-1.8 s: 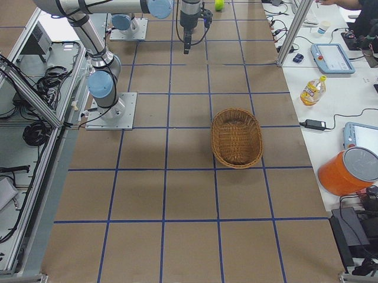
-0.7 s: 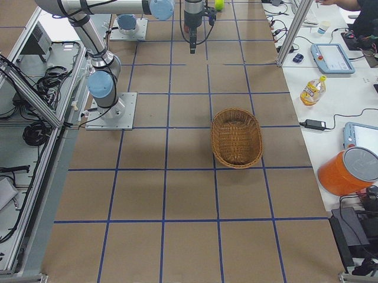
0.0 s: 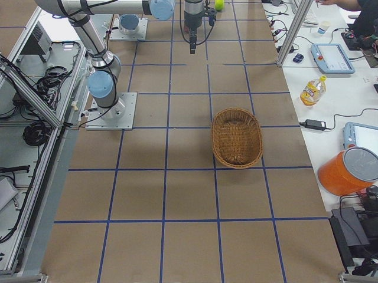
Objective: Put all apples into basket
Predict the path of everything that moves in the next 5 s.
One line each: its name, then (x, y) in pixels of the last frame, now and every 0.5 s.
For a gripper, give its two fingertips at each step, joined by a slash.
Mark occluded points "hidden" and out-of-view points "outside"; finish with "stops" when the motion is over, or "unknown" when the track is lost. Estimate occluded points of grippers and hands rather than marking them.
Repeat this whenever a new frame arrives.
red apple: (188, 28) hidden hidden hidden (207, 43) (211, 50) (215, 57) stops
robot's left gripper: (188, 12)/(190, 18) (186, 21)/(188, 26) (188, 22)/(190, 27) (199, 24)/(202, 29) (205, 44)/(211, 47) (208, 52)/(214, 55) (214, 43)/(222, 45) (220, 16)/(225, 19) outside outside outside
robot's right gripper: (192, 42)/(192, 53) (192, 42)/(192, 54) (191, 42)/(192, 54) (191, 42)/(192, 54) (192, 42)/(192, 54) (192, 42)/(193, 54) (199, 46)/(199, 58) (211, 41)/(211, 53) (218, 38)/(215, 48) (219, 44)/(216, 54) (218, 47)/(215, 56)

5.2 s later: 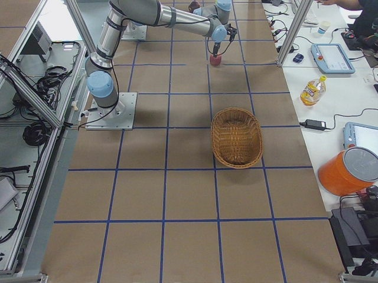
red apple: (216, 58) (216, 57) (217, 56) (220, 57) (228, 66) (234, 96) (239, 126) (242, 144) (242, 149) (242, 154) (242, 156)
dark red apple: (194, 7) (194, 7) (194, 7) (195, 7) (200, 9) (204, 27) (209, 44) (214, 53) (222, 53) (229, 54) (230, 54)
robot's left gripper: outside/(194, 1) (193, 1)/(197, 4) (192, 4)/(196, 8) (193, 4)/(197, 8) (201, 8)/(205, 13) (212, 25)/(216, 30) (211, 44)/(215, 49) (211, 50)/(215, 57) (214, 47)/(216, 54) (220, 24)/(222, 31) outside/(217, 3)
robot's right gripper: (218, 47)/(214, 57) (216, 52)/(213, 60) (215, 54)/(213, 61) (220, 47)/(218, 55) (228, 59)/(225, 67) (233, 89)/(233, 99) (239, 124)/(241, 136) (239, 141)/(242, 153) (237, 142)/(241, 157) (234, 120)/(237, 135) (235, 77)/(238, 89)

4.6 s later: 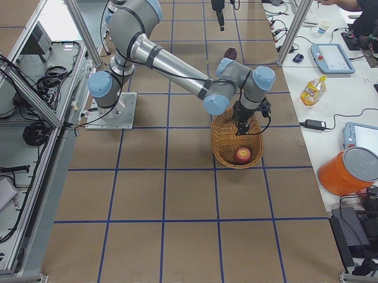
robot's left gripper: (220, 17)/(222, 24) outside outside outside outside outside/(215, 0) outside/(217, 2) outside/(219, 3) (219, 3)/(219, 6) outside/(221, 2) outside/(217, 2)
robot's right gripper: (234, 110)/(238, 125) (234, 69)/(236, 81) (231, 51)/(232, 63) (225, 48)/(229, 58) (221, 44)/(229, 53) (218, 43)/(227, 51) (219, 43)/(230, 50) (223, 47)/(233, 53) (222, 49)/(232, 56) (223, 47)/(231, 53) (231, 54)/(239, 63)

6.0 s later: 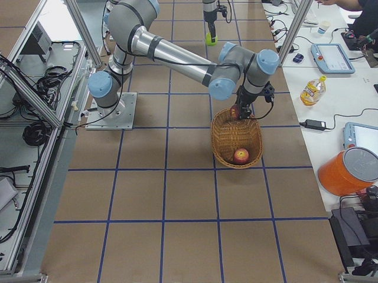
dark red apple: (237, 111) (237, 125) (235, 139) (225, 145) stops
green apple: (211, 39) (209, 49) (208, 58) (208, 57) hidden (208, 57) (208, 57) (208, 57) (208, 57) (208, 57) (213, 60)
robot's left gripper: (211, 37)/(212, 43) (208, 47)/(209, 54) (207, 51)/(210, 59) (210, 32)/(212, 40) outside/(200, 3) outside outside stops
robot's right gripper: (236, 108)/(239, 121) (236, 127)/(239, 141) (236, 131)/(238, 145) (237, 127)/(239, 143) (238, 93)/(240, 107) (226, 58)/(228, 70) (213, 47)/(214, 57) (210, 46)/(212, 56) (208, 48)/(210, 58) (207, 52)/(209, 61) (209, 52)/(211, 60)

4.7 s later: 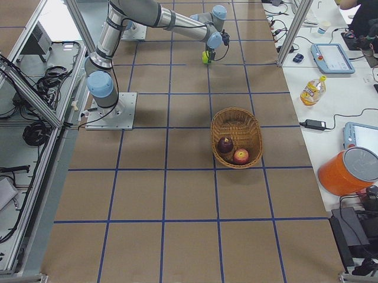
green apple: (208, 57) (217, 64) (226, 71) (231, 91) (234, 114) (232, 120) (230, 124) (228, 126) stops
robot's right gripper: (207, 53)/(209, 62) (213, 48)/(215, 57) (227, 65)/(227, 74) (235, 92)/(236, 103) (234, 110)/(237, 122) (231, 117)/(234, 129) (229, 113)/(232, 127) (218, 84)/(220, 99) (205, 54)/(205, 69) (198, 44)/(197, 56) (196, 43)/(195, 54)

